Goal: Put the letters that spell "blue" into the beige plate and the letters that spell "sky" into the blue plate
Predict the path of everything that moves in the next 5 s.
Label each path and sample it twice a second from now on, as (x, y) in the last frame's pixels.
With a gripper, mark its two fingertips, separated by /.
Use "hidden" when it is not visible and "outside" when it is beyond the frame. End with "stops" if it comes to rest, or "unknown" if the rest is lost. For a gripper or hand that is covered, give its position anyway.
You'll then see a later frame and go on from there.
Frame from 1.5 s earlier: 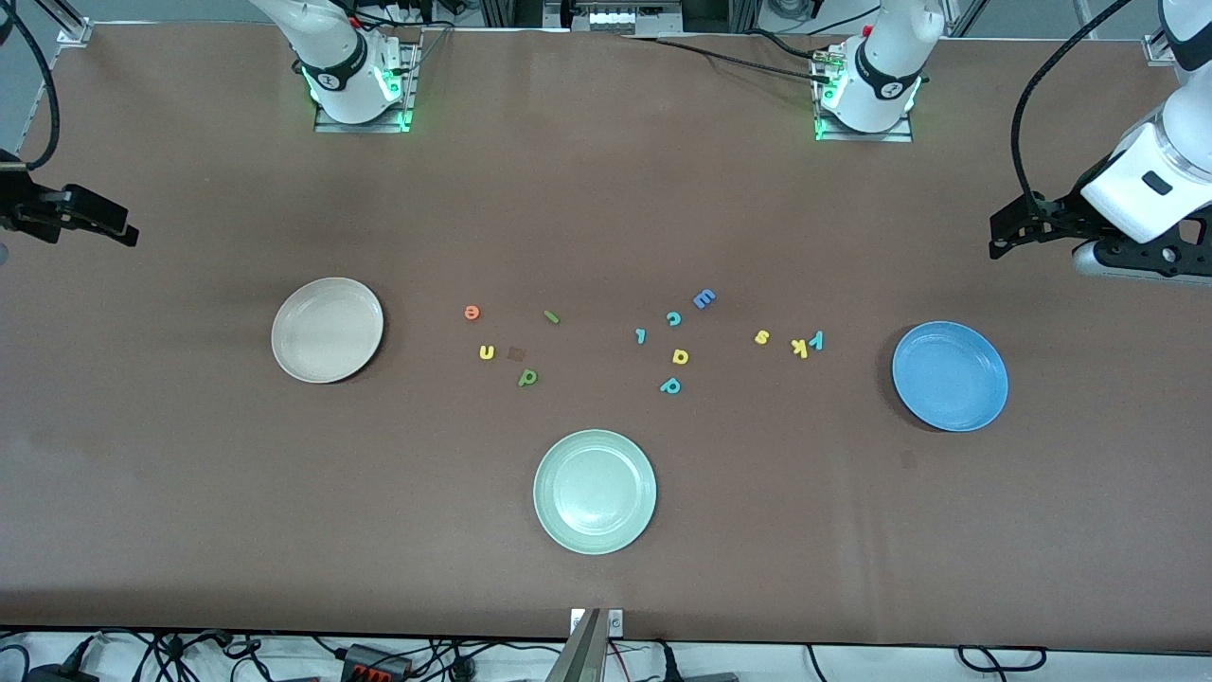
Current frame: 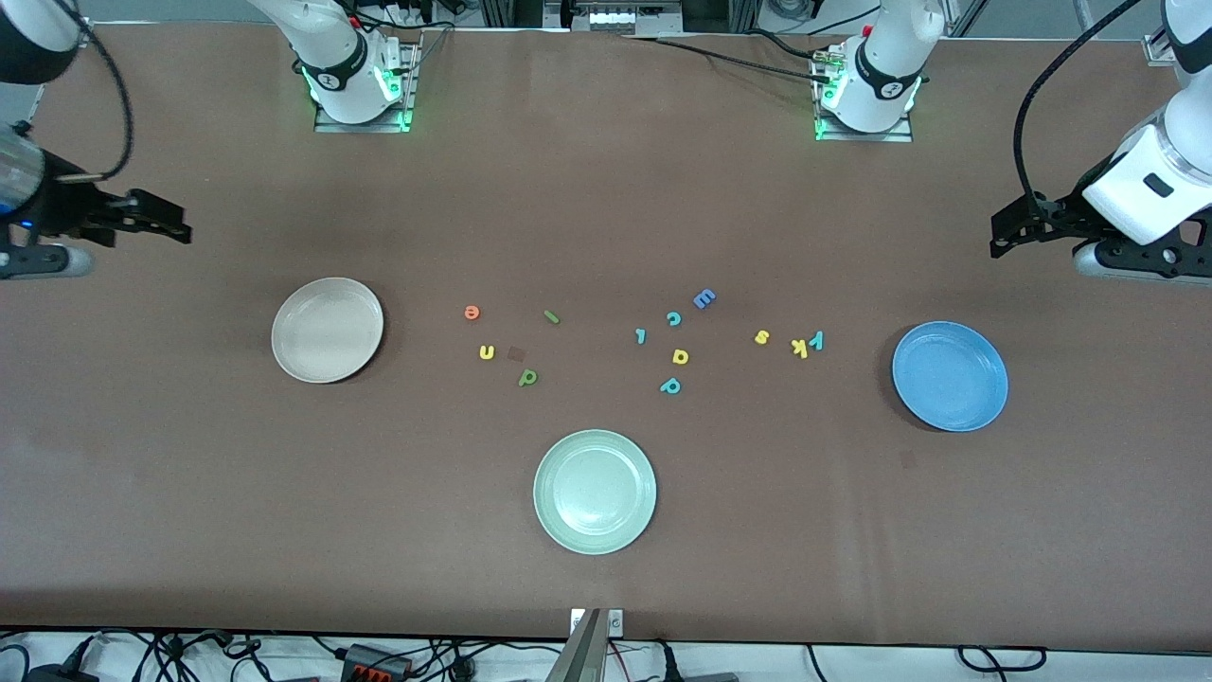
robot's left gripper: (993, 252)/(1068, 259) (974, 266)/(1046, 273) (891, 313)/(951, 330) (833, 350)/(885, 367) (807, 340)/(854, 358) (803, 337)/(844, 353) (806, 337)/(838, 349) (806, 341)/(829, 350) (808, 344)/(825, 350) (819, 346)/(831, 351) (878, 352)/(892, 355)
robot's right gripper: (115, 241)/(185, 238) (254, 271)/(317, 259) (350, 287)/(406, 277) (404, 313)/(454, 306) (439, 313)/(482, 312) (444, 312)/(482, 312) (448, 315)/(483, 314) (466, 315)/(480, 314) (397, 348)/(412, 350) (332, 335)/(347, 337) (326, 337)/(372, 340)

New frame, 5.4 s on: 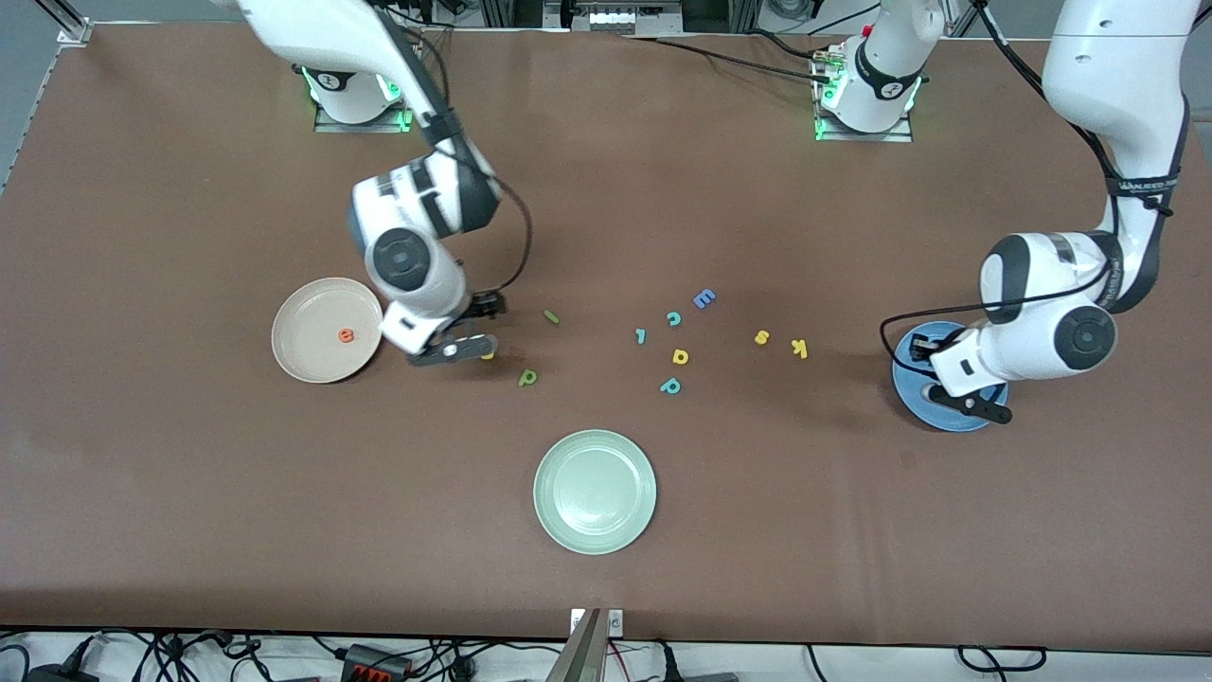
green letter l: (551, 316) hidden hidden hidden hidden hidden hidden hidden hidden (354, 314) (354, 314)
robot's left gripper: (915, 357)/(928, 362) (910, 359)/(950, 375) (848, 351)/(897, 366) (783, 344)/(831, 349) (786, 340)/(831, 345) (793, 341)/(829, 346) (790, 345)/(821, 349) (800, 348)/(810, 350) (800, 349)/(814, 351) stops
robot's right gripper: (440, 324)/(491, 314) (519, 321)/(549, 310) (538, 321)/(565, 308) (541, 326)/(562, 315) (547, 330)/(552, 328) (436, 355)/(441, 354) (324, 334)/(329, 333) (341, 321)/(358, 319) (396, 362)/(446, 349) (468, 373)/(513, 368) (507, 363)/(543, 370)

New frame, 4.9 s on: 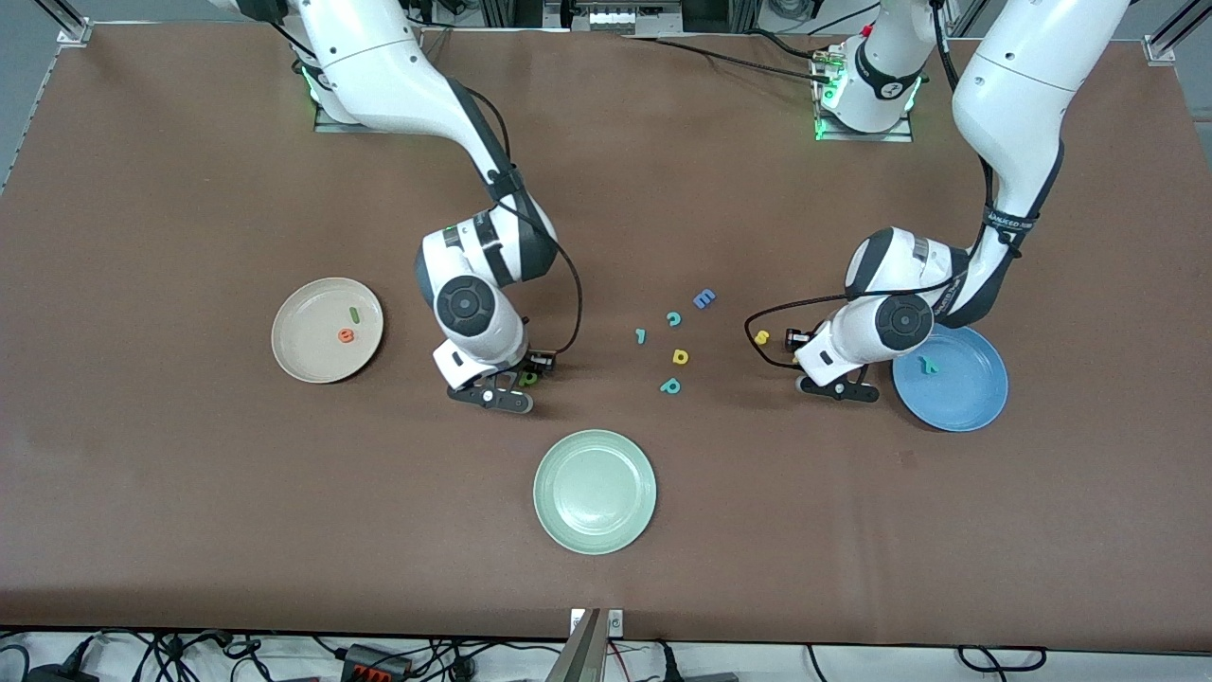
green letter b: (528, 377) hidden hidden hidden hidden hidden hidden hidden hidden (314, 328) (314, 328)
robot's left gripper: (793, 347)/(820, 351) (792, 347)/(820, 351) (791, 351)/(817, 355) (798, 354)/(810, 356) (822, 352)/(834, 354) (890, 359)/(903, 361) (902, 356)/(914, 357) (897, 355)/(932, 359) (838, 348)/(887, 358) (785, 354)/(833, 358) (764, 353)/(811, 352)
robot's right gripper: (501, 365)/(538, 372) (513, 369)/(543, 376) (514, 373)/(542, 381) (516, 375)/(537, 381) (518, 379)/(532, 383) (426, 362)/(440, 364) (316, 326)/(331, 327) (298, 320)/(316, 321) (320, 346)/(372, 343) (410, 352)/(457, 351) (455, 350)/(498, 352)

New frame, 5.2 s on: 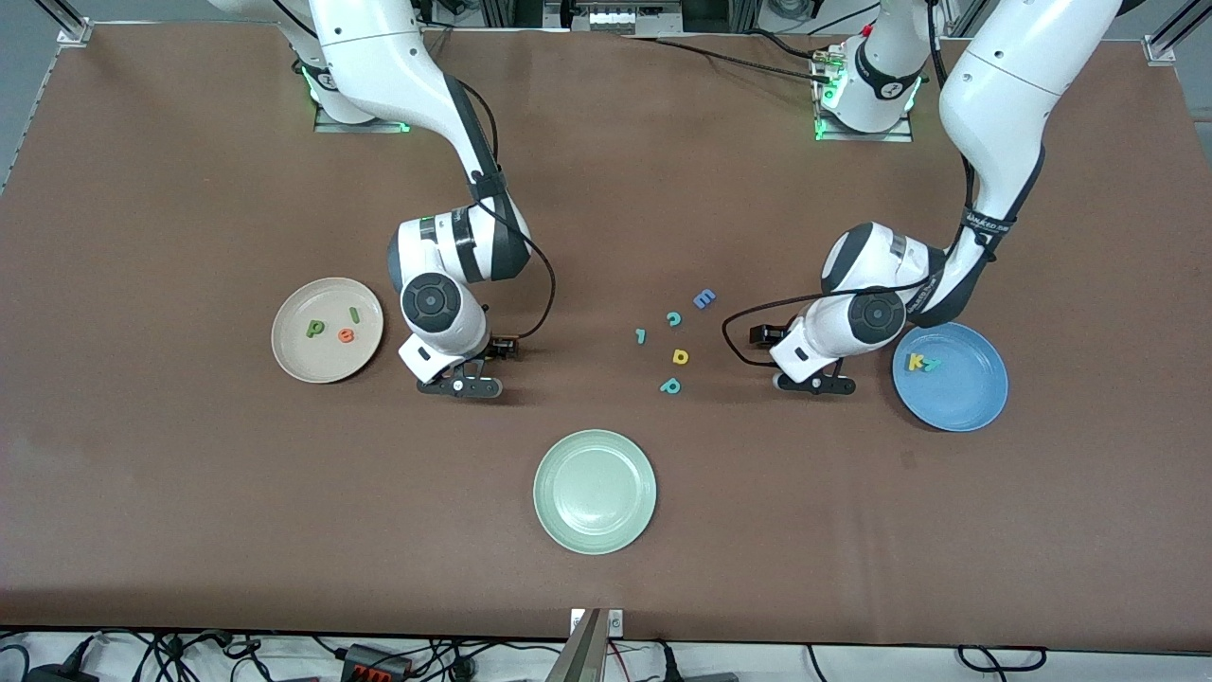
robot's left gripper: (759, 341)/(805, 344) (750, 335)/(796, 342) (763, 340)/(789, 346) (771, 344)/(786, 348) (773, 345)/(787, 348) (780, 348)/(793, 352) (817, 350)/(832, 353) (798, 346)/(832, 352) (766, 335)/(809, 344) (762, 332)/(798, 340) (758, 329)/(788, 336)
robot's right gripper: (460, 352)/(501, 355) (465, 354)/(501, 356) (475, 357)/(495, 358) (479, 358)/(492, 359) (425, 354)/(439, 356) (328, 328)/(341, 329) (307, 316)/(335, 319) (258, 323)/(314, 328) (263, 332)/(320, 337) (242, 344)/(305, 348) (103, 323)/(178, 327)

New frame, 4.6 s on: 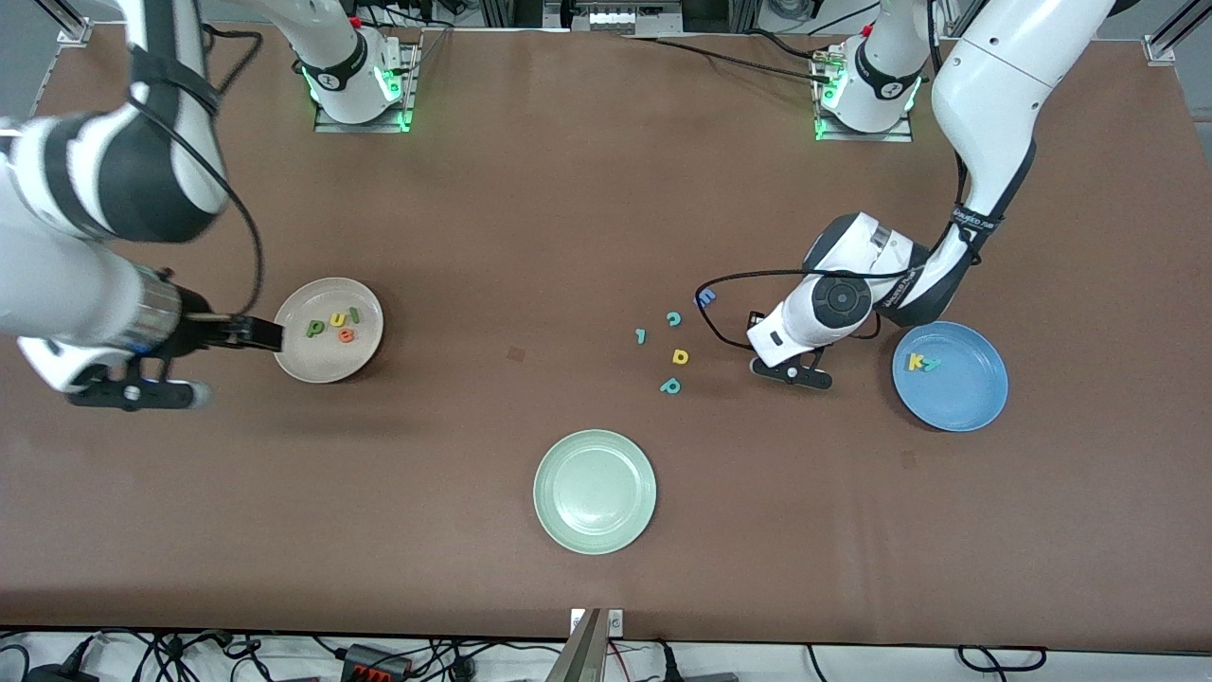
robot's left gripper: (760, 333)/(793, 340) (758, 329)/(786, 336) (768, 332)/(778, 335) (818, 340)/(831, 343) (786, 340)/(824, 347) (765, 343)/(807, 345) (761, 345)/(798, 347) (762, 346)/(794, 347) (768, 347)/(786, 347) (797, 350)/(809, 350) (896, 364)/(908, 366)
robot's right gripper: (208, 342)/(276, 344) (65, 317)/(141, 321) (17, 295)/(97, 298) (50, 266)/(125, 268) (71, 250)/(145, 253) (73, 249)/(146, 252) (74, 251)/(147, 254) (71, 250)/(144, 253) stops

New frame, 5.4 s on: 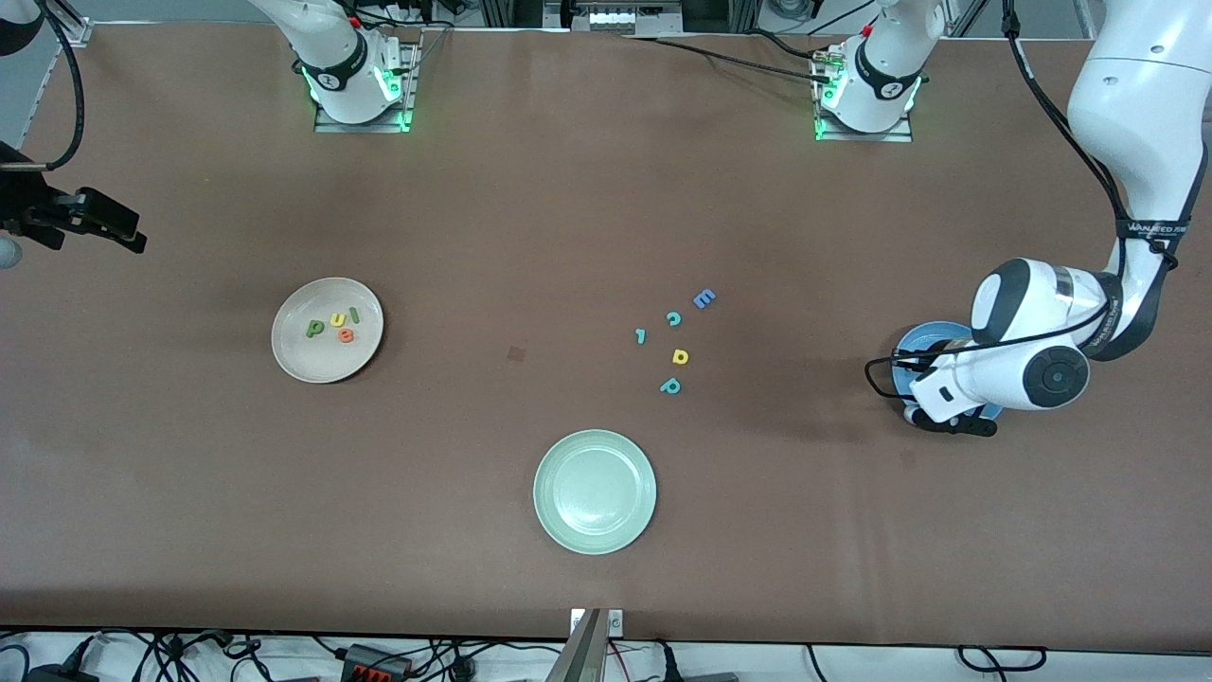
robot's left gripper: (899, 360)/(911, 362) (900, 355)/(938, 361) (903, 363)/(956, 373) (964, 360)/(1028, 368) (998, 305)/(1073, 311) (1026, 281)/(1107, 281) (1019, 269)/(1099, 269) (993, 266)/(1073, 271) stops

